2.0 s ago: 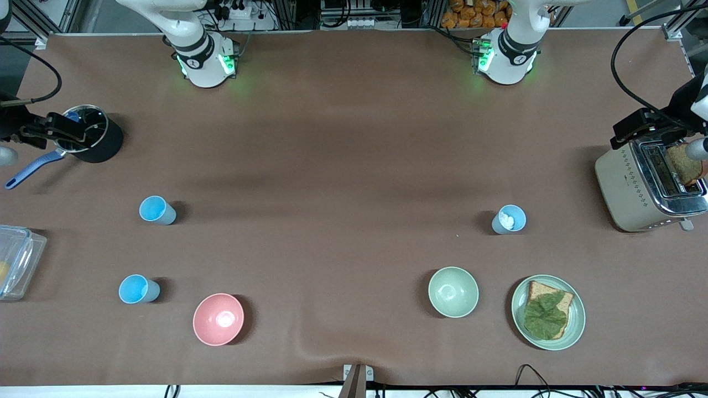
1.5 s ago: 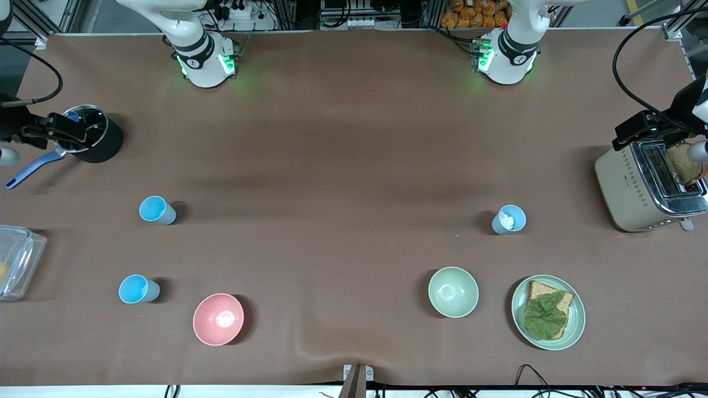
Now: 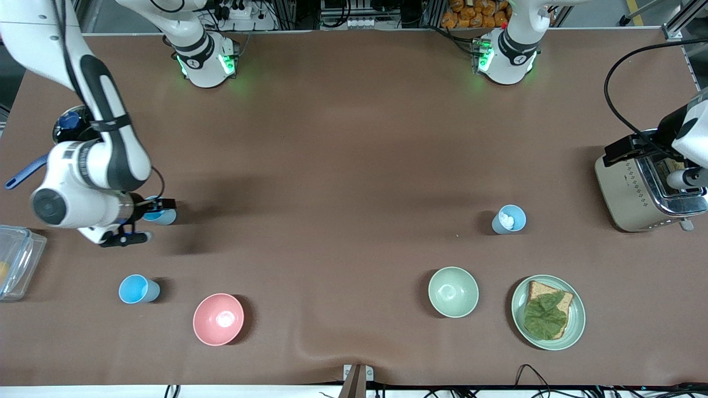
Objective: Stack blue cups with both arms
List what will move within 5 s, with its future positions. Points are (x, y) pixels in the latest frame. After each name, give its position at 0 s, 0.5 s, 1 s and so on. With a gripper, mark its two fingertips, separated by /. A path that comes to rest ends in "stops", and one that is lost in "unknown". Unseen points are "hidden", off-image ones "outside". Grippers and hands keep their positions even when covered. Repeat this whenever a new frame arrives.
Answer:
bright blue cup: (157, 210) (157, 210) (155, 209) (147, 205) (141, 203) (141, 202) (144, 202) (156, 197) (180, 195) (221, 182) (228, 179)
pale blue cup with white contents: (509, 219) (509, 219) (509, 219) (509, 219) (509, 219) (509, 219) (509, 219) (483, 216) (414, 205) (358, 193) (353, 193)
robot's left gripper: (607, 163)/(651, 158) (592, 175)/(634, 171) (572, 192)/(611, 189) (551, 199)/(586, 197) (532, 217)/(564, 215) (516, 218)/(544, 217) (513, 218)/(523, 217) (497, 217)/(499, 217) (421, 204)/(422, 204) (366, 189)/(367, 189) (356, 191)/(367, 188)
robot's right gripper: (142, 209)/(171, 205) (149, 209)/(174, 206) (162, 208)/(164, 208) (160, 204)/(161, 204) (149, 200)/(150, 200) (150, 200)/(151, 200) (151, 199)/(153, 199) (166, 195)/(168, 194) (191, 191)/(192, 191) (231, 178)/(232, 178) (239, 175)/(240, 175)

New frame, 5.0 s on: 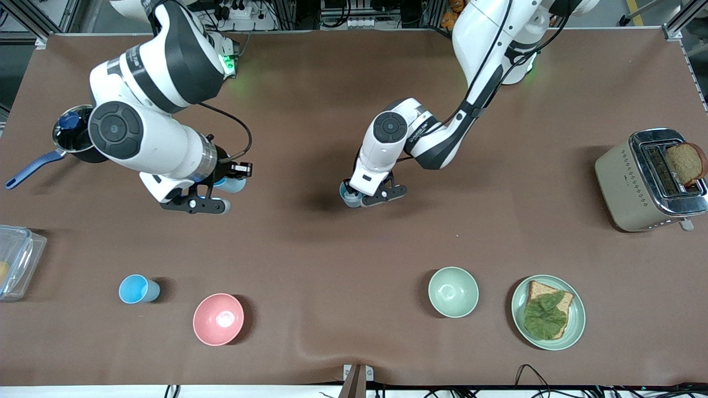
bright blue cup: (229, 179) (274, 175) (326, 181) (344, 185) (349, 183) stops
robot's left gripper: (356, 192)/(368, 188) (379, 198)/(410, 187) (504, 218)/(541, 204) (580, 171)/(625, 162) (585, 166)/(630, 158) (589, 160)/(633, 151) (595, 156)/(639, 150) (591, 149)/(637, 144) (589, 147)/(635, 142) (595, 149)/(641, 142) (601, 149)/(646, 142)
robot's right gripper: (239, 175)/(240, 175) (283, 165)/(284, 165) (339, 174)/(340, 174) (355, 178)/(356, 178) (360, 178)/(361, 177) (357, 181)/(358, 181) (340, 186)/(363, 180) (267, 197)/(302, 186) (149, 200)/(186, 187) (56, 154)/(98, 147) (55, 141)/(97, 135)

